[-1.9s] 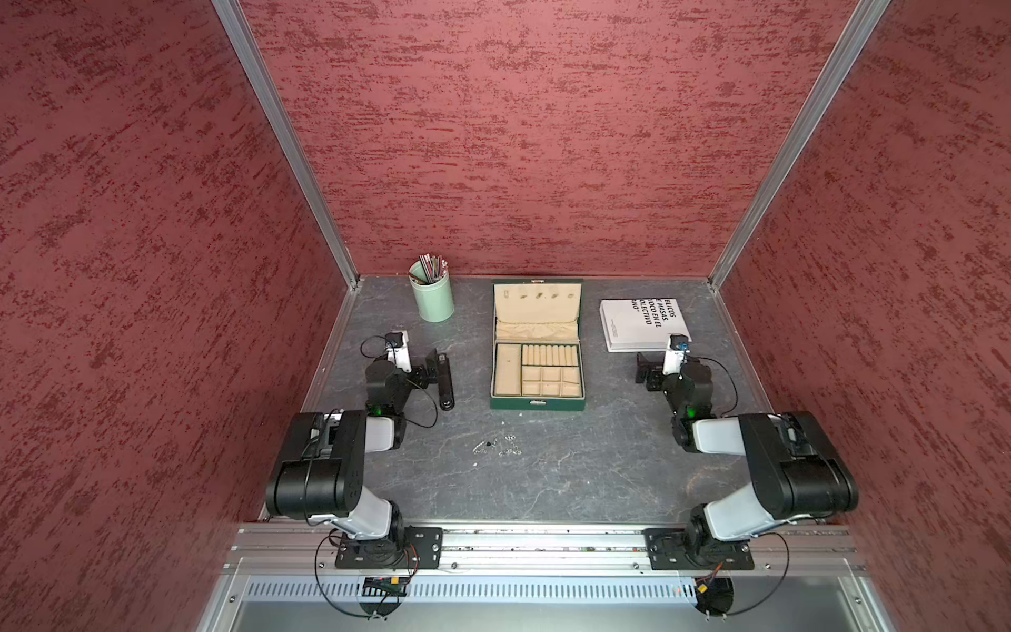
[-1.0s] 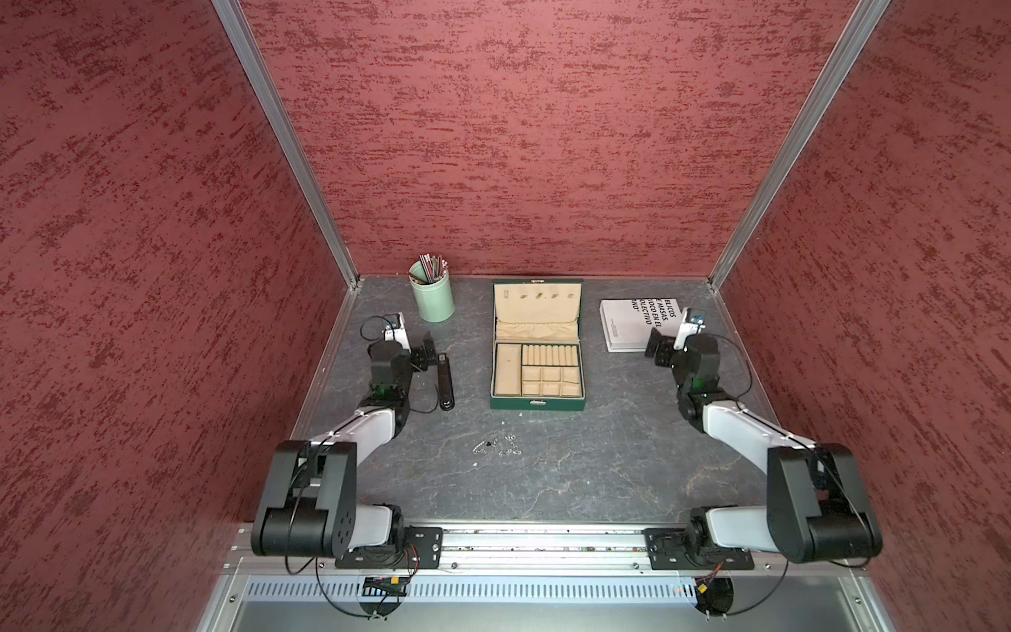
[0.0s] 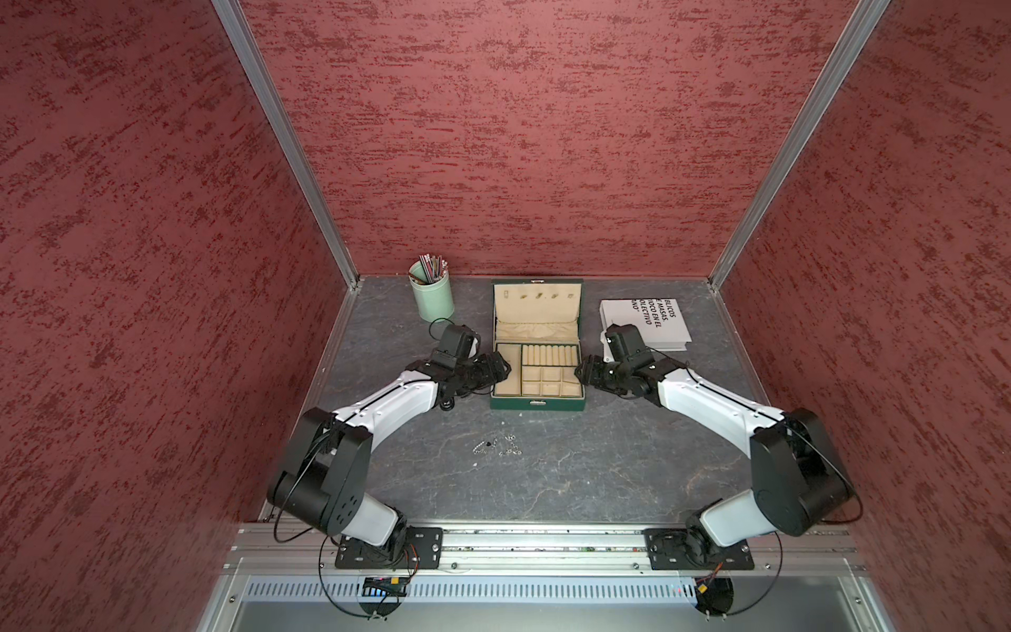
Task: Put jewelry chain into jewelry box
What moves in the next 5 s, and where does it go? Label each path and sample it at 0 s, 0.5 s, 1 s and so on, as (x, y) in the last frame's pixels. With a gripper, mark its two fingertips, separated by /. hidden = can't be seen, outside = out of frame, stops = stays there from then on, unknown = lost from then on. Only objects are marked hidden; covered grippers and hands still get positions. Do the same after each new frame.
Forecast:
green jewelry box: (537, 348) (543, 348) (567, 364) (570, 376) stops
robot's left gripper: (484, 381)/(510, 369) (501, 387)/(521, 378) (522, 408)/(545, 402) (523, 436)/(548, 432) (477, 426)/(510, 422) (469, 446)/(485, 448) (470, 443)/(484, 444) (475, 444)/(483, 444) (471, 443)/(485, 444) (487, 442)/(498, 444) (485, 442)/(493, 443)
robot's right gripper: (577, 371)/(596, 378) (585, 387)/(592, 389) (609, 411)/(616, 413) (611, 429)/(623, 432) (622, 405)/(649, 409) (603, 423)/(627, 419) stops

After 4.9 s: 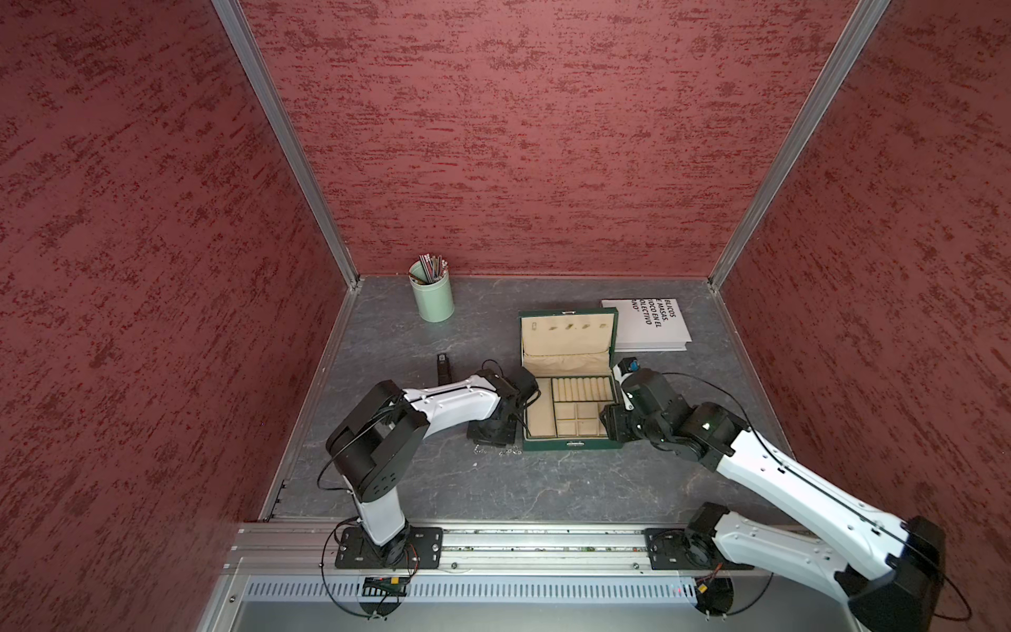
thin jewelry chain: (499, 447) (501, 447) (505, 441) hidden (518, 368) (521, 366) (525, 366) (531, 372) (535, 375) (534, 370) (525, 374)
robot's left gripper: (485, 442)/(495, 443) (486, 442)/(486, 443) (485, 430)/(485, 431) (495, 389)/(496, 389) (509, 354)/(510, 354) (526, 341)/(527, 341) (533, 338)/(533, 338) (535, 339)/(535, 340) (537, 341)/(537, 342) (536, 340)/(536, 341) (524, 343)/(525, 343)
robot's right gripper: (600, 417)/(624, 413) (601, 417)/(625, 413) (602, 416)/(626, 412) (599, 394)/(624, 387) (572, 384)/(590, 364) (558, 397)/(571, 377) (547, 394)/(560, 373) (528, 384)/(539, 362) (528, 372)/(529, 370) (531, 389)/(547, 360) (574, 346)/(607, 344)

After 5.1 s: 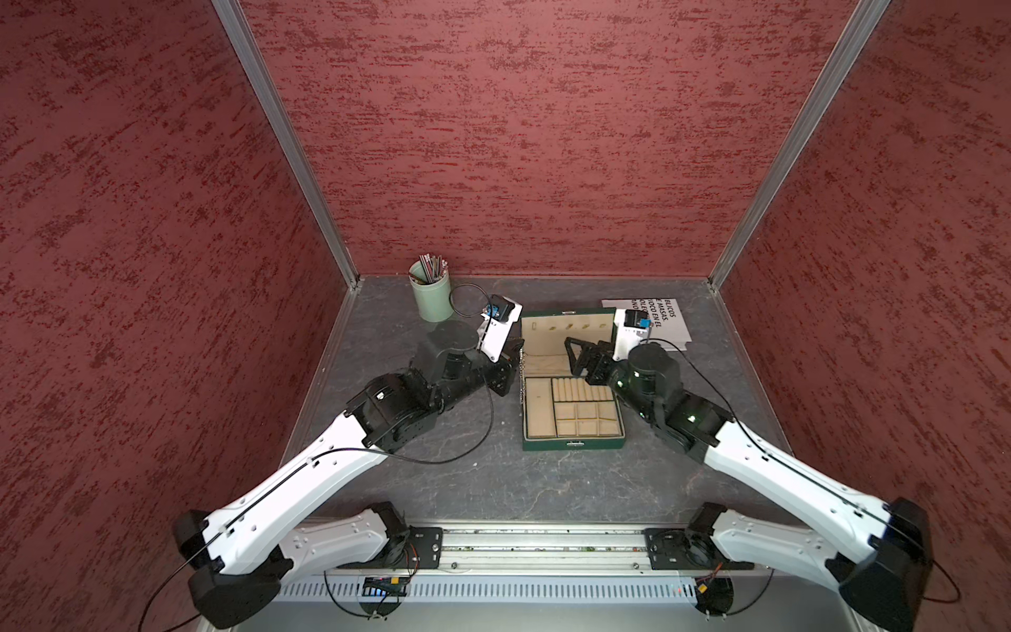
robot's right gripper: (567, 340)/(599, 344) (568, 330)/(582, 350) (562, 328)/(569, 349) (558, 327)/(564, 348) stops

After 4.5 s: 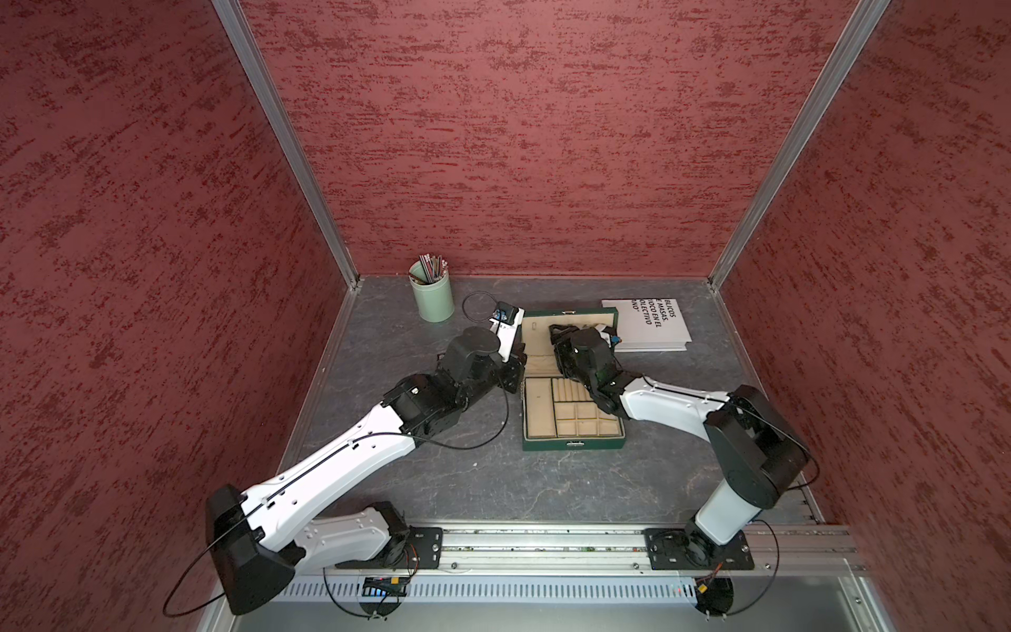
robot's left gripper: (522, 346)/(523, 346) (522, 347)/(523, 347) (522, 348)/(523, 348) (522, 349)/(522, 349) (522, 351)/(522, 352) (527, 342)/(528, 343) (539, 332)/(540, 332) (555, 335)/(556, 336) (563, 334)/(563, 334) stops
robot's right gripper: (553, 326)/(558, 344) (553, 329)/(557, 345) (551, 331)/(555, 347) (550, 332)/(553, 347) (552, 326)/(560, 349) (567, 323)/(591, 333) (578, 356)/(607, 336) (566, 384)/(579, 365) (551, 381)/(563, 364) stops

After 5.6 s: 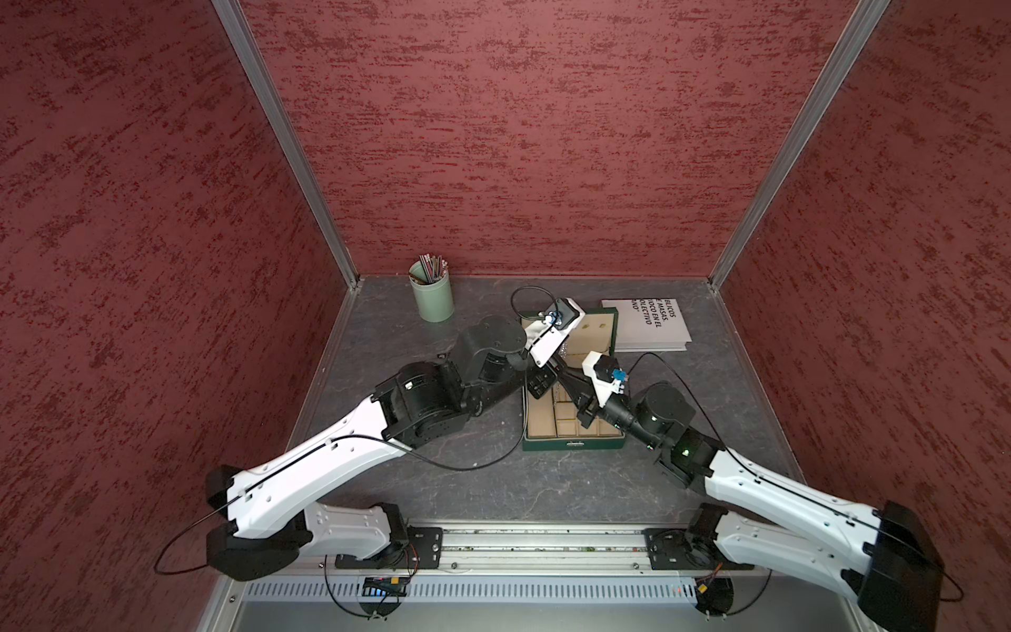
thin jewelry chain: hidden hidden (541, 338) (540, 325) (544, 320) stops
robot's left gripper: (565, 336)/(566, 337) (560, 332)/(561, 332) (519, 328)/(519, 328) (525, 309)/(526, 309) (530, 291)/(531, 291) (541, 289)/(542, 289) (545, 294)/(545, 294) (543, 301)/(544, 301) (538, 305)/(539, 305) stops
robot's right gripper: (553, 373)/(557, 368) (557, 370)/(558, 369) (551, 351)/(552, 350) (553, 330)/(554, 329) (553, 322)/(555, 321) (562, 315)/(563, 315) (561, 320)/(562, 320) stops

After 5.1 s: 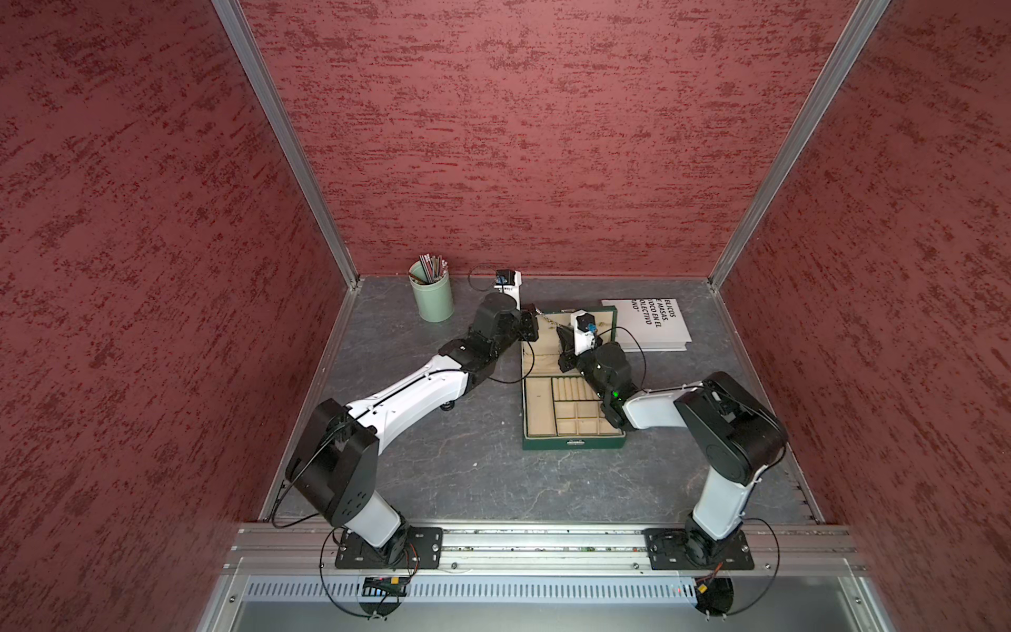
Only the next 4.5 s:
thin jewelry chain: (550, 321) (554, 324) (552, 324) (548, 327) (549, 331) (548, 332) (547, 335) stops
robot's left gripper: (532, 306)/(533, 306) (541, 306)/(541, 306) (535, 310)/(535, 310) (529, 321)/(529, 321) (534, 327)/(534, 327) (532, 332)/(532, 332) (534, 336)/(534, 336) (541, 346)/(542, 346) (543, 363)/(544, 364) (544, 366)/(544, 366)
robot's right gripper: (561, 326)/(562, 326) (562, 327)/(563, 326) (563, 326)/(564, 326) (563, 327)/(564, 327) (563, 327)/(564, 327) (561, 331)/(564, 331) (562, 336)/(572, 337) (575, 341)/(590, 342) (593, 357)/(610, 358) (594, 359)/(611, 360)

